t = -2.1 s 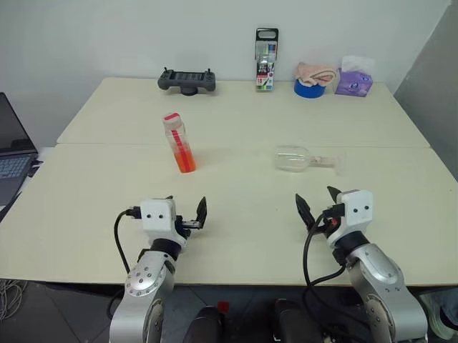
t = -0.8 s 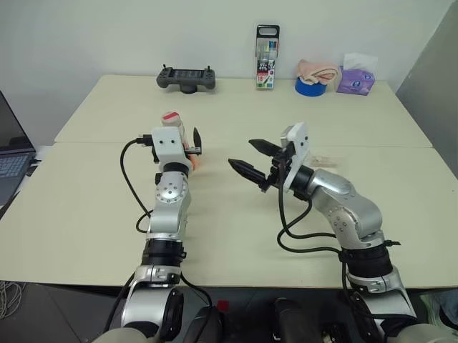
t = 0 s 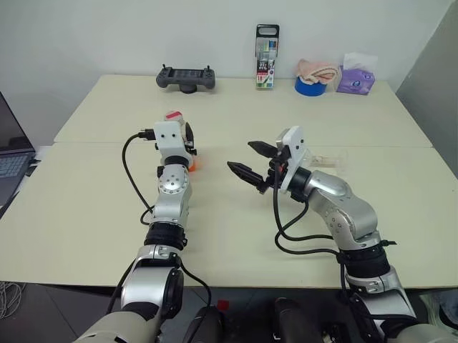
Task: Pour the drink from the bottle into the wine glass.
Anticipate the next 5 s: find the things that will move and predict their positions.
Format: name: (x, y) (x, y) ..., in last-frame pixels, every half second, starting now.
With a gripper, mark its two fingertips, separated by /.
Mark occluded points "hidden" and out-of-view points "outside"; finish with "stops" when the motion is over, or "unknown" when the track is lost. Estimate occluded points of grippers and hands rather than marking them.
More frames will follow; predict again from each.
clear bottle with orange drink: (182, 142) (206, 144) (244, 175) (248, 179) (245, 182) (244, 182) (243, 182) (260, 190) (263, 194) (263, 175) (267, 174)
bottle cap with red stripe: (174, 118) (201, 118) (244, 149) (249, 154) (246, 158) (246, 158) (245, 159) (267, 165) (271, 169) (268, 150) (271, 149)
left gripper: (168, 123)/(188, 121) (194, 124)/(216, 126) (239, 153)/(258, 169) (244, 157)/(266, 171) (241, 163)/(260, 178) (241, 163)/(260, 178) (240, 162)/(259, 177) (265, 167)/(284, 186) (270, 172)/(287, 192) (263, 154)/(285, 171) (264, 154)/(286, 171)
right gripper: (227, 162)/(248, 143) (239, 142)/(262, 118) (234, 152)/(258, 130) (230, 164)/(253, 143) (228, 162)/(251, 142) (232, 162)/(249, 146) (234, 162)/(247, 148) (260, 173)/(261, 153) (266, 185)/(263, 157) (253, 173)/(269, 139) (255, 146)/(287, 131)

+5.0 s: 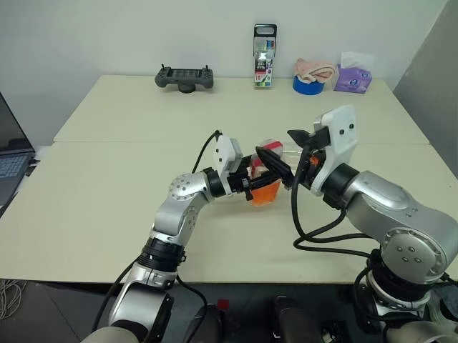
clear bottle with orange drink: (267, 174) (267, 174) (271, 175) (275, 183) (272, 176) (273, 175) (273, 175) (275, 175) (283, 180) (274, 177) (271, 173)
bottle cap with red stripe: (271, 149) (271, 149) (274, 150) (281, 158) (277, 150) (279, 149) (279, 149) (281, 148) (290, 155) (279, 152) (276, 148)
left gripper: (264, 154)/(286, 171) (264, 153)/(286, 171) (268, 154)/(289, 171) (275, 162)/(297, 180) (270, 156)/(291, 173) (271, 156)/(292, 173) (271, 157)/(292, 174) (273, 156)/(295, 173) (282, 160)/(306, 177) (272, 156)/(294, 173) (269, 153)/(291, 169)
right gripper: (255, 146)/(287, 131) (254, 148)/(280, 134) (259, 154)/(270, 138) (274, 172)/(273, 148) (273, 167)/(282, 135) (261, 155)/(286, 131) (255, 147)/(283, 132) (256, 147)/(270, 135) (266, 169)/(266, 148) (257, 181)/(253, 143) (257, 168)/(269, 136)

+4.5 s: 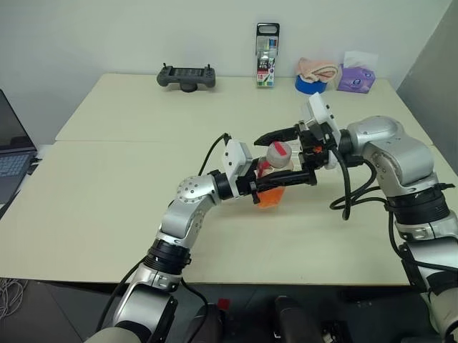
clear bottle with orange drink: (274, 177) (271, 173) (269, 170) (271, 172) (274, 172) (284, 175) (290, 178) (299, 186) (287, 177) (267, 163) (256, 159)
bottle cap with red stripe: (279, 152) (276, 148) (274, 146) (277, 147) (280, 148) (293, 153) (301, 157) (312, 163) (311, 160) (310, 156) hidden
left gripper: (272, 156)/(294, 173) (269, 153)/(291, 169) (267, 151)/(289, 166) (268, 152)/(291, 168) (272, 152)/(294, 168) (284, 155)/(306, 174) (290, 159)/(312, 179) (301, 166)/(322, 188) (287, 158)/(310, 176) (263, 144)/(288, 155) (250, 140)/(275, 149)
right gripper: (257, 181)/(253, 143) (257, 168)/(269, 136) (256, 157)/(283, 132) (255, 152)/(286, 140) (267, 148)/(283, 138) (283, 162)/(288, 141) (293, 167)/(292, 145) (306, 175)/(302, 152) (305, 173)/(299, 149) (306, 169)/(306, 147) (314, 171)/(326, 153)

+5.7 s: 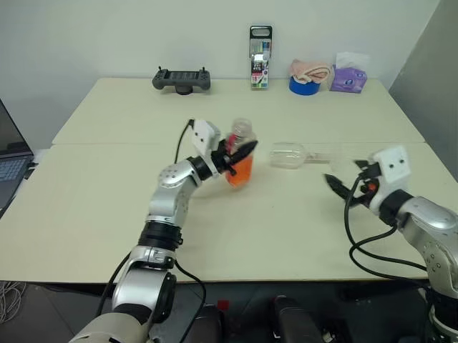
clear bottle with orange drink: (240, 153) (196, 143) (181, 145) (180, 149) (180, 150) stops
clear wine glass: (302, 156) (305, 157) (306, 157) (306, 157) (306, 157) (306, 157) (306, 157) (306, 158) (271, 112) (258, 123) (253, 152)
left gripper: (232, 135)/(258, 141) (184, 126)/(208, 126) (166, 127)/(194, 128) (164, 132)/(196, 136) (165, 147)/(195, 151) (177, 191)/(203, 200) (217, 193)/(240, 210) (229, 195)/(250, 213) (205, 198)/(228, 213) (199, 200)/(222, 214) (199, 202)/(222, 217)
right gripper: (324, 174)/(354, 161) (240, 168)/(264, 146) (220, 160)/(244, 138) (223, 163)/(247, 140) (247, 164)/(269, 140) (308, 171)/(331, 143) (309, 174)/(318, 143) (313, 167)/(316, 152) (265, 129)/(275, 127) (247, 145)/(260, 142) (241, 175)/(255, 169)

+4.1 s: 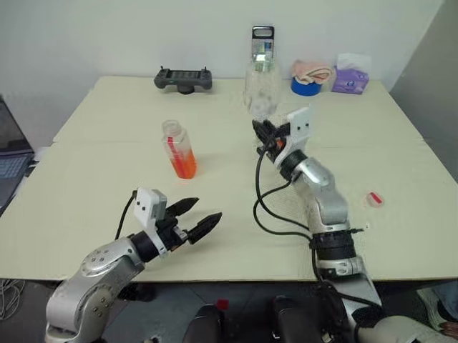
clear bottle with orange drink: (180, 150) (179, 151) (177, 151) (176, 152) (176, 152) (177, 151) (179, 151) (181, 151) (182, 151) (209, 127) (229, 119)
clear wine glass: (262, 100) (257, 129) (252, 157) (250, 169) (251, 169) (253, 169) stops
left gripper: (199, 199)/(223, 212) (199, 201)/(222, 215) (199, 203)/(222, 218) (189, 195)/(214, 206) (166, 179)/(194, 186) (154, 162)/(184, 171) (160, 149)/(189, 157) (165, 143)/(192, 147) (169, 136)/(194, 137) (203, 111)/(230, 116) (243, 103)/(252, 122)
right gripper: (253, 120)/(264, 120) (246, 151)/(259, 147) (240, 181)/(254, 174) (247, 200)/(263, 185) (279, 205)/(293, 178) (316, 172)/(324, 133) (303, 182)/(309, 141) (302, 176)/(310, 136) (301, 170)/(312, 131) (307, 151)/(330, 123) (299, 171)/(325, 144)

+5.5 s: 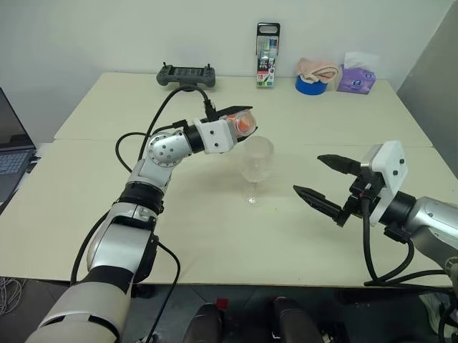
clear bottle with orange drink: (233, 121) (233, 116) (230, 116) (234, 114) (233, 107) (233, 104) (233, 101) (232, 100) (231, 98) (233, 96) (229, 100)
left gripper: (253, 107)/(258, 127) (256, 102)/(255, 120) (255, 106)/(252, 122) (260, 103)/(255, 120) (261, 98)/(255, 115) (261, 96)/(255, 112) (261, 94)/(255, 110) (261, 93)/(254, 109) (261, 92)/(254, 108) (262, 88)/(256, 105) (253, 85)/(249, 109)
right gripper: (293, 186)/(317, 157) (293, 184)/(314, 155) (293, 189)/(312, 158) (290, 190)/(308, 159) (289, 189)/(308, 158) (285, 187)/(303, 157) (281, 186)/(299, 155) (278, 183)/(297, 152) (276, 180)/(295, 150) (273, 175)/(293, 145) (277, 163)/(298, 133)

